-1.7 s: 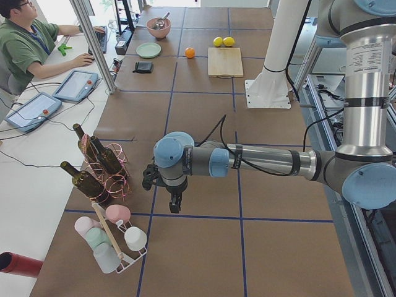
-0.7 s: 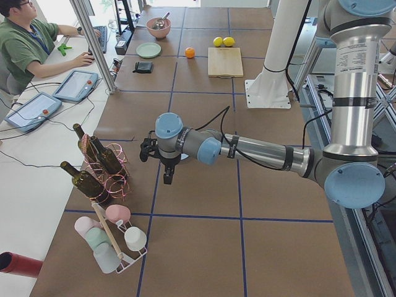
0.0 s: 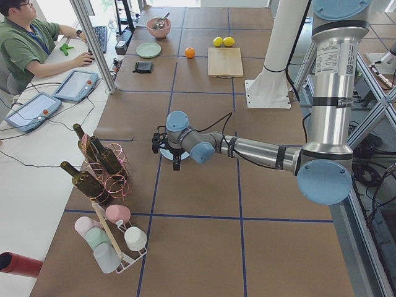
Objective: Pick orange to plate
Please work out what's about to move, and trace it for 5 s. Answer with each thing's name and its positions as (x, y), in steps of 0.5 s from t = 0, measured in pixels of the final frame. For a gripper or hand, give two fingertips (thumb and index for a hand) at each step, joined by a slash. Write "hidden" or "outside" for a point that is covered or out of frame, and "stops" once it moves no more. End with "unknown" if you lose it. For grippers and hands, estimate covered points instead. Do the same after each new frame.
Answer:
light blue plate: (175, 150) (175, 150) (175, 150) (175, 150) (175, 150) (173, 148) (169, 143) (162, 132) (172, 104) (182, 93) (188, 92)
green-handled tool: (66, 48) (66, 47) (66, 46) (66, 46) (66, 46) (60, 48) (51, 51) (40, 58) (29, 70) (25, 75) (25, 75)
hand on the left: (89, 56)/(94, 58) (76, 52)/(81, 55) (66, 50)/(71, 53) (66, 50)/(71, 53) (66, 50)/(71, 53) (59, 52)/(64, 54) (48, 55)/(53, 57) (36, 63)/(40, 65) (24, 74)/(28, 77) (19, 77)/(23, 81) (19, 78)/(23, 81)
hand on the right: (85, 40)/(88, 43) (84, 37)/(88, 37) (77, 37)/(82, 36) (53, 47)/(58, 47) (29, 57)/(34, 57) (20, 61)/(25, 62) (19, 62)/(24, 63) (20, 63)/(25, 65) (19, 69)/(24, 70) (18, 73)/(23, 73) (18, 73)/(24, 73)
robot's left gripper: (176, 168)/(178, 152) (179, 166)/(179, 152) (178, 166)/(178, 154) (179, 165)/(179, 156) (180, 164)/(180, 156) (181, 162)/(181, 158) (176, 160)/(176, 160) (168, 141)/(168, 141) (180, 104)/(180, 104) (196, 97)/(196, 96) (198, 98)/(197, 97)

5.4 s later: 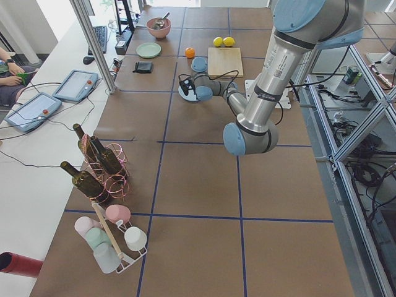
orange: (190, 53) (190, 53) (190, 53) (190, 53) (190, 53) (190, 53) (190, 52) (188, 50) (187, 55) (188, 68) (189, 80)
green-handled tool: (25, 75) (27, 75) (29, 74) (26, 75) (19, 76) (13, 77) (7, 79) stops
hand on the left: (19, 78)/(23, 81) (22, 77)/(26, 80) (25, 76)/(30, 79) (21, 77)/(26, 80) (14, 78)/(18, 81) (7, 80)/(11, 82) (2, 81)/(5, 84) outside outside outside (2, 82)/(6, 84)
hand on the right: (19, 73)/(24, 73) (22, 73)/(28, 73) (25, 72)/(31, 72) (21, 73)/(27, 73) (15, 74)/(20, 74) (9, 75)/(14, 75) (3, 76)/(8, 76) (2, 76)/(5, 77) (1, 77)/(5, 77) (2, 76)/(6, 77) (4, 76)/(8, 77)
robot's left gripper: (194, 100)/(190, 91) (189, 104)/(185, 92) (177, 111)/(176, 98) (167, 123)/(167, 110) (165, 127)/(166, 113) (166, 129)/(167, 115) (166, 130)/(167, 116) (166, 132)/(168, 118) (164, 146)/(168, 132) (165, 160)/(172, 145) (165, 164)/(172, 149)
robot's right gripper: (188, 2)/outside (185, 18)/(186, 13) (187, 40)/(187, 34) (190, 49)/(190, 43) (191, 54)/(190, 47) (190, 57)/(189, 50) (189, 56)/(188, 50) (187, 53)/(186, 48) (188, 64)/(188, 58) (189, 81)/(190, 74) (189, 89)/(190, 82)

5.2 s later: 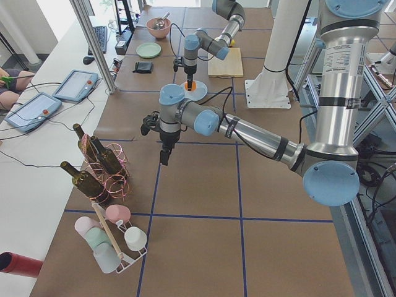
green-handled tool: (8, 80) (9, 80) (11, 80) (14, 81) stops
hand on the left: (2, 82)/(6, 84) (3, 82)/(6, 84) (5, 82)/(9, 84) (7, 82)/(12, 85) (8, 82)/(13, 86) stops
robot's left gripper: (165, 164)/(172, 149) (165, 165)/(172, 149) (167, 167)/(173, 151) (168, 177)/(175, 160) (171, 206)/(178, 185) (173, 214)/(177, 192) stops
robot's right gripper: (189, 91)/(190, 84) (190, 91)/(190, 82) (184, 72)/(186, 64) (180, 43)/(180, 37) (182, 19)/(180, 14) (185, 7)/(183, 3) (190, 3)/outside outside stops

